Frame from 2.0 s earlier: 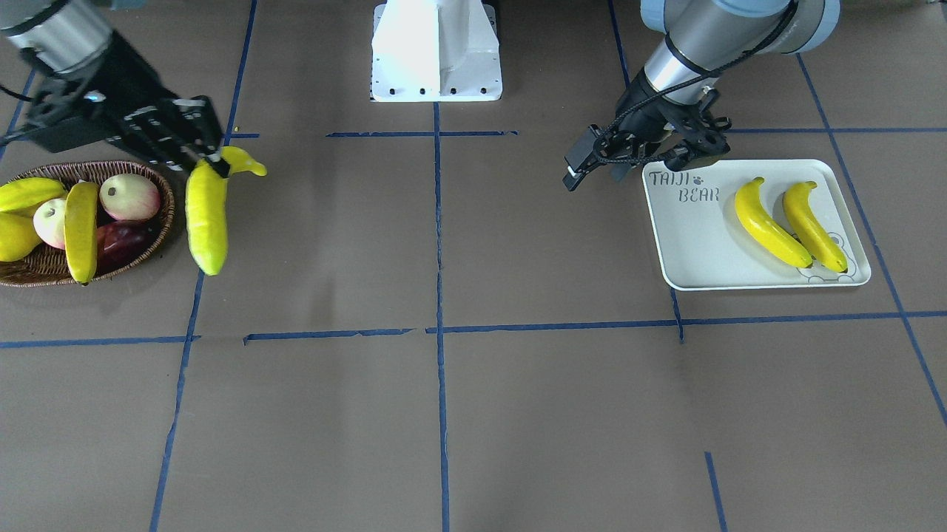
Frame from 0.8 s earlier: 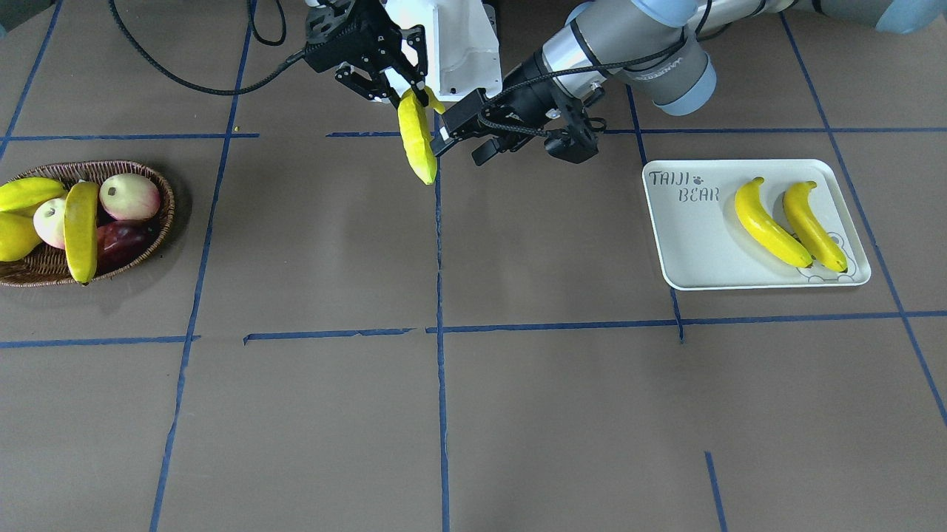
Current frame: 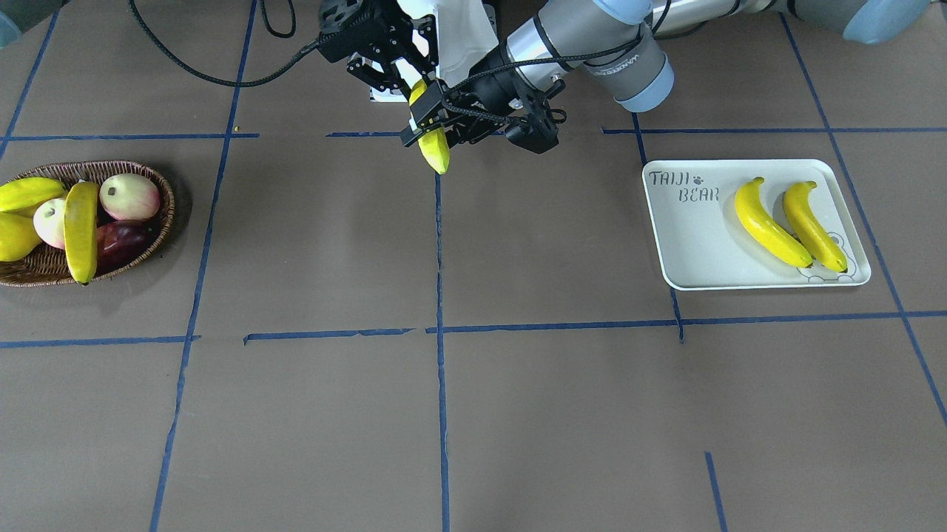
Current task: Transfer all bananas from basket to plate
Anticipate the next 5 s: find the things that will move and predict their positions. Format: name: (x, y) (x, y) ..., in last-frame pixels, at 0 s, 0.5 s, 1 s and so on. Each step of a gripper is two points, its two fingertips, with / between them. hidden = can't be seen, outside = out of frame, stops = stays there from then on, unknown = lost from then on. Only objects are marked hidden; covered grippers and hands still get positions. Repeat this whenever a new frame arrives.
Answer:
light yellow banana: (429, 129) (435, 131) (471, 146) (565, 187) (630, 207) (679, 217) (727, 226) stops
robot's left gripper: (438, 150)/(402, 139) (424, 150)/(410, 146) (465, 182)/(452, 180) (613, 229)/(599, 232) (708, 230)/(694, 235) (737, 235)/(721, 241) (747, 224)/(704, 236) (711, 211)/(667, 220) (667, 208)/(623, 218) (652, 205)/(608, 214) (650, 204)/(606, 213)
robot's right gripper: (434, 93)/(415, 102) (442, 79)/(403, 98) (436, 63)/(386, 89) (390, 82)/(338, 103) (366, 101)/(313, 119) (353, 107)/(301, 124) (303, 121)/(249, 134) (218, 122)/(159, 134) (132, 161)/(68, 168) (104, 189)/(41, 192) (99, 195)/(40, 197)

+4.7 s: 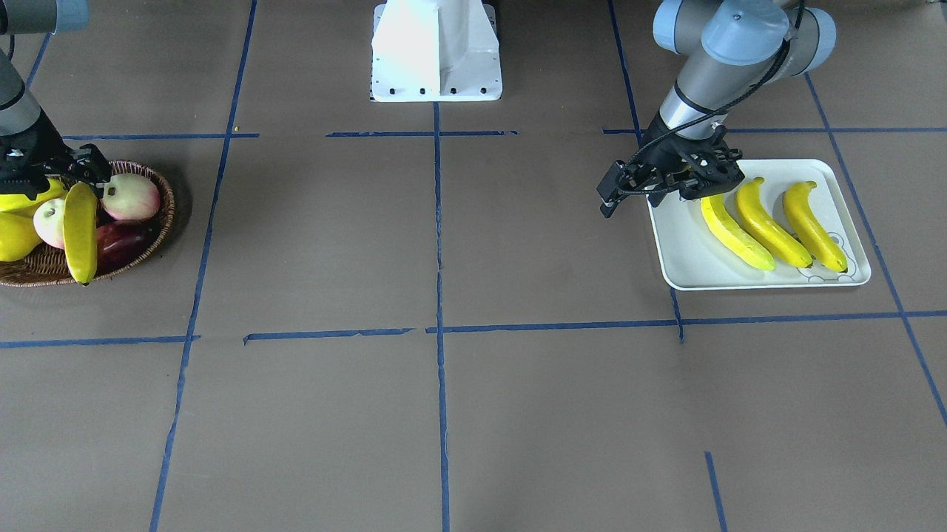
darker yellow banana: (81, 231) (79, 231) (76, 231) (53, 217) (31, 202) (75, 199) (141, 196) (246, 180) (350, 165) (419, 153) (425, 148)
robot's left gripper: (650, 204)/(606, 213) (649, 205)/(605, 214) (647, 207)/(603, 215) (647, 207)/(603, 216) (646, 206)/(601, 214) (629, 202)/(585, 208) (553, 179)/(513, 180) (506, 158)/(471, 153) (479, 163)/(442, 158) (463, 155)/(424, 150) (440, 153)/(403, 148)
robot's right gripper: (101, 194)/(39, 196) (96, 197)/(44, 199) (96, 198)/(45, 199) (88, 200)/(58, 201) (65, 179)/(39, 180) (60, 141)/(35, 148) (248, 163)/(225, 169) (397, 142)/(378, 152) (422, 126)/(405, 138) (430, 117)/(414, 129) (440, 108)/(423, 121)

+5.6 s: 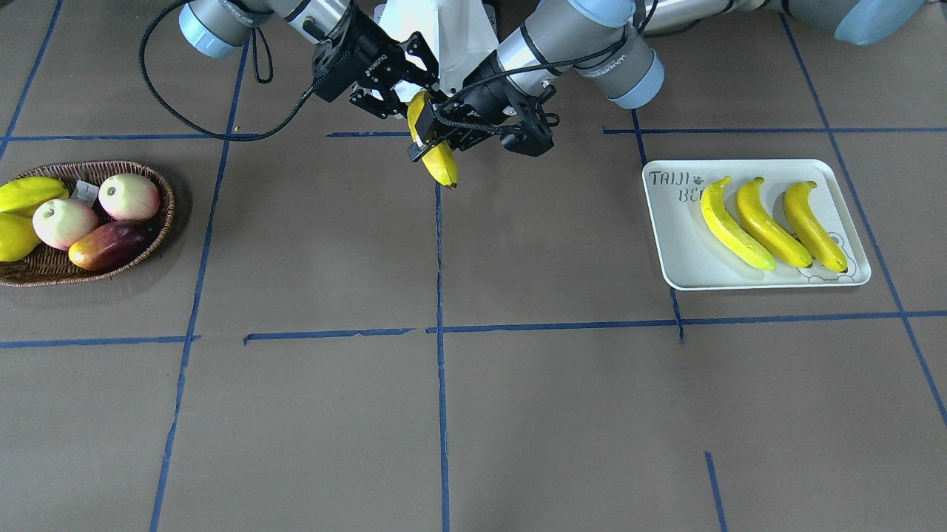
darker yellow banana: (432, 142) (513, 168) (594, 195) (660, 216) (669, 218) (678, 220) (686, 222) stops
robot's left gripper: (426, 159)/(412, 157) (457, 180)/(443, 179) (608, 231)/(594, 233) (682, 236)/(669, 240) (678, 233)/(665, 237) (691, 233)/(676, 237) (716, 221)/(674, 228) (736, 207)/(692, 209) (839, 198)/(789, 194) outside/(896, 168) outside
robot's right gripper: (444, 100)/(418, 121) (445, 77)/(405, 111) (422, 61)/(382, 98) (403, 77)/(361, 111) (398, 84)/(355, 117) (397, 86)/(354, 118) (384, 96)/(340, 126) (259, 151)/(204, 172) (37, 216)/outside outside outside

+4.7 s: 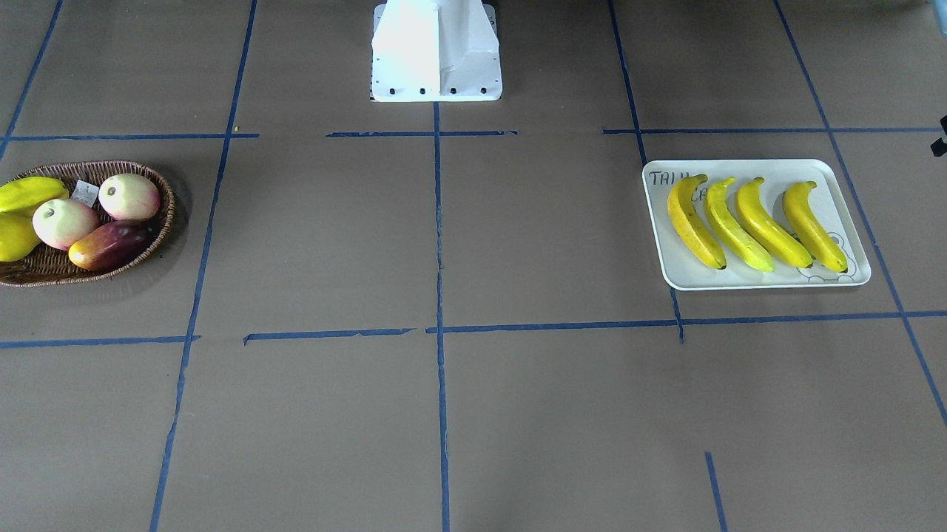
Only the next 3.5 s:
robot's left gripper: outside/(936, 154) outside outside stops

